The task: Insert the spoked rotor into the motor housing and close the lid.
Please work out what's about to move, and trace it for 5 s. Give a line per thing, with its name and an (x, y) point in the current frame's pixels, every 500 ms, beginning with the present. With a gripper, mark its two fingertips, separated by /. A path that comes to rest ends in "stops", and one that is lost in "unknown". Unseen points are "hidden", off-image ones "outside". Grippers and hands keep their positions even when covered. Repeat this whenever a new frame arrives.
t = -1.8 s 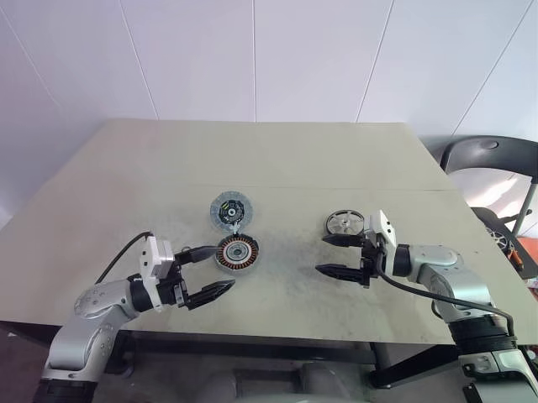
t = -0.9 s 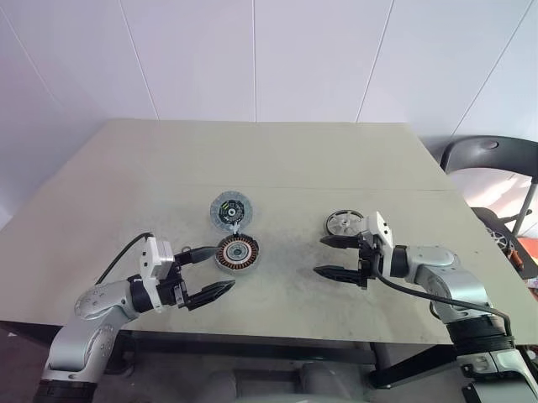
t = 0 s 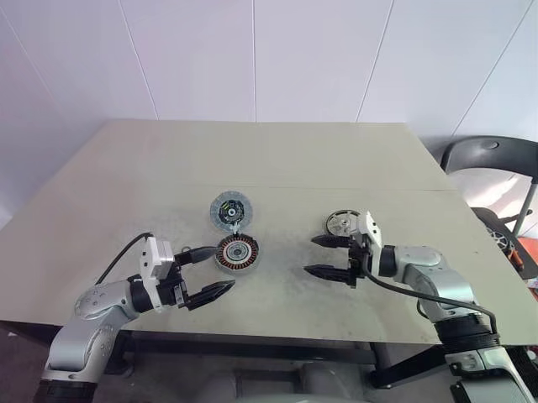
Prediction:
motor housing with copper coils: (237, 254) (237, 254) (235, 254) (235, 254) (230, 255) (230, 256) (226, 256) (224, 256) (224, 255) (240, 241) (266, 226)
round grey lid with circuit board: (231, 212) (231, 212) (230, 212) (230, 212) (224, 212) (224, 212) (228, 213) (230, 213) (231, 213) (248, 201) (275, 187)
left gripper: (220, 249)/(235, 281) (220, 248)/(235, 280) (210, 245)/(226, 274) (206, 244)/(223, 274) (205, 245)/(221, 274) (204, 247)/(221, 275) stops
right gripper: (310, 240)/(303, 268) (266, 233)/(261, 264) (235, 238)/(234, 280) (233, 240)/(236, 280) (233, 242)/(237, 282) (229, 238)/(246, 281) (225, 240)/(246, 277) (222, 242)/(245, 272) (225, 244)/(242, 266) (243, 233)/(256, 251) (269, 218)/(282, 236)

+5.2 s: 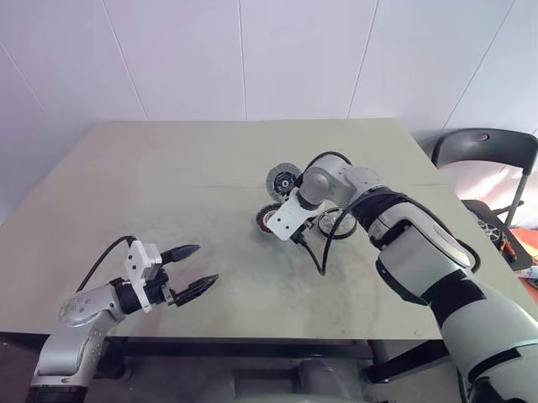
motor housing with copper coils: (276, 221) (264, 238) (261, 245) (260, 246) (261, 246) (263, 246) stops
round grey lid with circuit board: (286, 183) (274, 199) (270, 204) (274, 206) (275, 207) (278, 207) stops
small metal washer: hidden hidden hidden hidden (174, 255) (177, 254) (179, 253) (177, 251) (187, 243) (206, 238) (214, 238)
left gripper: (200, 247)/(219, 275) (200, 247)/(219, 275) (200, 247)/(219, 275) (177, 237)/(198, 259) (137, 221)/(162, 232) (155, 232)/(177, 247) (169, 243)/(189, 259) (175, 248)/(182, 253) (186, 240)/(192, 245) (204, 234)/(210, 243) (213, 233)/(218, 242)
right gripper: (279, 214)/(292, 231) (269, 231)/(281, 248) (262, 232)/(282, 260) (246, 194)/(259, 231) (222, 133)/(219, 175) (248, 131)/(239, 169) (268, 128)/(256, 161) (270, 130)/(256, 164) (272, 133)/(258, 165) (289, 212)/(282, 238) (292, 217)/(283, 243)

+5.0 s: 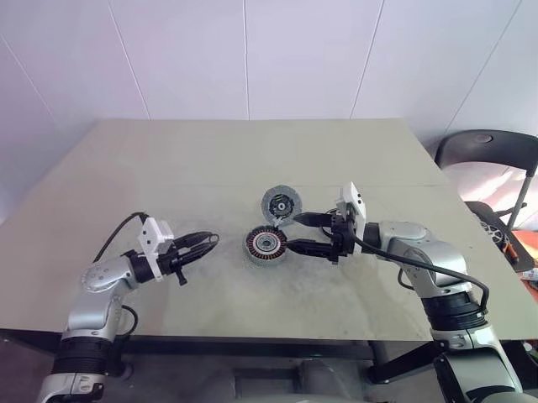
motor housing with copper coils: (266, 245) (268, 245) (270, 245) (274, 245) (286, 248) (281, 246) stops
round grey lid with circuit board: (282, 206) (283, 205) (285, 205) (292, 206) (304, 209) hidden (298, 208) stops
small metal washer: (214, 238) (210, 231) (136, 165) hidden (227, 157) (335, 200) (341, 209) (208, 154) (242, 196) (265, 214) (273, 229)
silver spoked rotor: (340, 223) (341, 223) (344, 224) (351, 226) (364, 231) (356, 228) stops
left gripper: (213, 233)/(218, 242) (208, 226)/(214, 233) (134, 162)/(140, 168) (113, 195)/(118, 201) (225, 154)/(230, 159) (332, 195)/(340, 203) (337, 204)/(346, 212) (203, 152)/(212, 156) (240, 192)/(246, 198) (263, 210)/(269, 216) (272, 224)/(277, 233)
right gripper: (292, 217)/(283, 243) (291, 217)/(282, 243) (288, 220)/(279, 246) (288, 223)/(279, 249) (285, 225)/(277, 251) (306, 225)/(297, 248) (318, 234)/(307, 256) (337, 219)/(324, 240) (338, 218)/(326, 240) stops

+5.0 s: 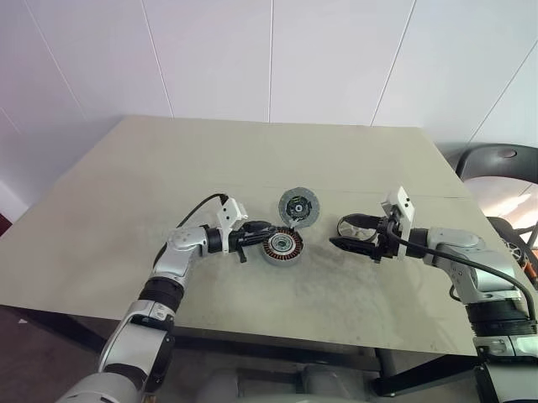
small metal washer: (273, 229) (282, 241) (282, 241) (282, 241) (282, 243) (282, 243) (282, 243) hidden (280, 242) stops
left gripper: (272, 224)/(277, 233) (282, 231)/(285, 242) (279, 231)/(283, 242) (282, 230)/(285, 241) (279, 222)/(285, 238) (263, 201)/(271, 214) (239, 199)/(241, 202) (234, 197)/(236, 200) (236, 196)/(239, 199) (237, 201)/(240, 204) (233, 211)/(235, 213)
right gripper: (342, 218)/(329, 239) (341, 222)/(328, 242) (339, 221)/(325, 241) (340, 222)/(325, 242) (339, 222)/(325, 242) (328, 222)/(315, 241) (281, 224)/(274, 238) (268, 236)/(266, 243) (280, 236)/(279, 240) (306, 207)/(304, 212) (372, 208)/(356, 217)

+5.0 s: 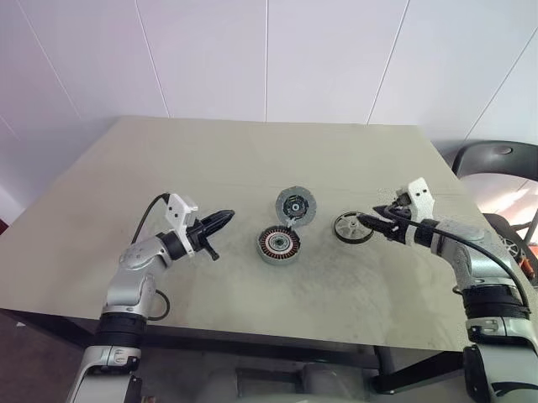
silver spoked rotor: (354, 228) (354, 228) (338, 214) (289, 217) (270, 224) (274, 239) (269, 240) (265, 241) (261, 242) stops
left gripper: (233, 211)/(235, 213) (235, 211)/(238, 213) (233, 214)/(235, 217) (233, 216)/(235, 219) (229, 221)/(231, 224) (230, 222)/(232, 225) (233, 220)/(235, 223) (235, 218)/(237, 221) (237, 217)/(239, 220) stops
right gripper: (372, 208)/(356, 217) (351, 228)/(353, 233) (345, 211)/(346, 214) (299, 214)/(299, 217) (277, 221)/(278, 224) (282, 231)/(282, 235) (277, 230)/(278, 234) (273, 229)/(274, 233) (287, 224)/(288, 227) (269, 233)/(269, 240) (267, 241)/(266, 247)

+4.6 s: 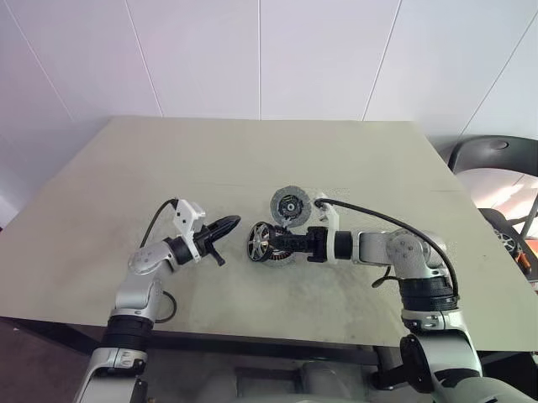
round grey lid with circuit board: (291, 206) (291, 205) (291, 205) (283, 204) stops
silver spoked rotor: (261, 242) (260, 241) (259, 241) (266, 229) (271, 225) (270, 229) (269, 233) (265, 241) (252, 265) (249, 269) (249, 269)
right gripper: (268, 238)/(269, 244) (266, 241)/(266, 248) (266, 243)/(264, 251) (268, 226)/(267, 231) (267, 217)/(267, 221) (267, 219)/(267, 223) (268, 219)/(268, 223) (268, 221)/(268, 225) (265, 231)/(265, 233) (258, 242)/(255, 255) (254, 244)/(245, 275)

